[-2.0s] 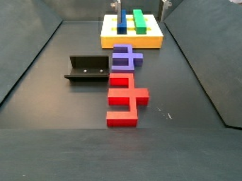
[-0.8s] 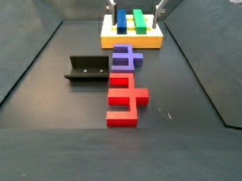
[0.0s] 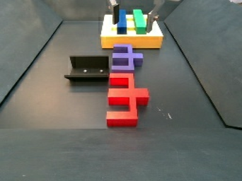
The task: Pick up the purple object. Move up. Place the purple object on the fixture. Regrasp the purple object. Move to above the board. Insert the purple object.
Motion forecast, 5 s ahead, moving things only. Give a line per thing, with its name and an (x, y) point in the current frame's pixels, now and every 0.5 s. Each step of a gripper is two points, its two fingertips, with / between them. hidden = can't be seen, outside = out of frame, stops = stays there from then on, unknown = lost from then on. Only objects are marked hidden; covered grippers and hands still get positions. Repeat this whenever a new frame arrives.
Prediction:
gripper: (116, 22)/(147, 30) (117, 22)/(143, 31) (119, 23)/(139, 34) (123, 31)/(136, 45) (125, 32)/(132, 45) (133, 39)/(136, 53) (136, 41)/(138, 55) (137, 45)/(138, 59) (136, 48)/(137, 62) (135, 50)/(136, 64) (135, 51)/(136, 66)

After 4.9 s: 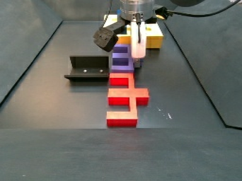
purple three-pronged block: (126, 59) (125, 58) (125, 57) (126, 58) (126, 58) (122, 51) (119, 44) (110, 37) (102, 33) (96, 31) (90, 29)
gripper: (134, 51)/(136, 65) (135, 55)/(135, 61) (134, 53)/(135, 60) (135, 54)/(136, 60) (135, 53)/(136, 60) (136, 43)/(137, 49) (129, 37)/(130, 44) (119, 24)/(121, 32) (108, 21)/(113, 28) (100, 20)/(107, 26) (93, 18)/(102, 23)

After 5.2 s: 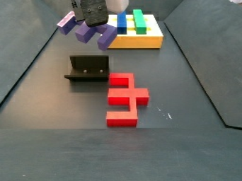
purple three-pronged block: (88, 28) (83, 27) (77, 28) (75, 32) (75, 37) (78, 38) (81, 41) (82, 44) (82, 47) (83, 50) (83, 52)
gripper: (90, 17)/(100, 21) (82, 15)/(93, 19) (74, 16)/(86, 20) (68, 20)/(81, 22) (69, 26)/(82, 28) (70, 25)/(83, 27) (73, 30)/(86, 31) (76, 35)/(89, 36) (76, 35)/(89, 35) (75, 37)/(88, 37) (79, 42)/(92, 42)

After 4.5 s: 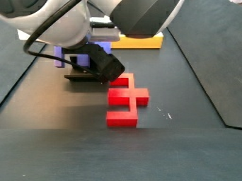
purple three-pronged block: (83, 50) (83, 52) (84, 55) (84, 58) (83, 59) (83, 59) stops
gripper: (75, 37)/(88, 37) (79, 42)/(92, 42) (78, 46)/(91, 46) (76, 46)/(89, 46) (74, 48)/(87, 47) (67, 48)/(95, 47) (64, 38)/(92, 38) (61, 31)/(90, 30) (61, 28)/(89, 25) (60, 26)/(89, 22) (61, 25)/(90, 21)

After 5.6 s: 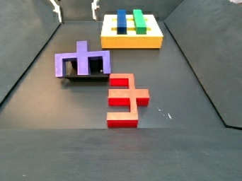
gripper: (62, 22)/(93, 19) (65, 19)/(95, 17) (65, 18)/(96, 16) (68, 21)/(98, 19) (69, 34)/(98, 32) (68, 43)/(96, 44) (63, 48)/(91, 49) (70, 49)/(87, 50) (74, 49)/(86, 49) stops

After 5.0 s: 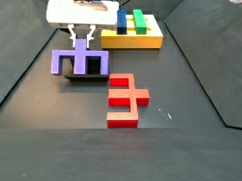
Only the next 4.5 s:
purple three-pronged block: (80, 58) (71, 27) hidden hidden hidden hidden hidden (126, 1) (128, 2) (130, 3)
gripper: (75, 48)/(87, 48) (63, 5)/(79, 6) outside outside outside outside outside outside outside outside

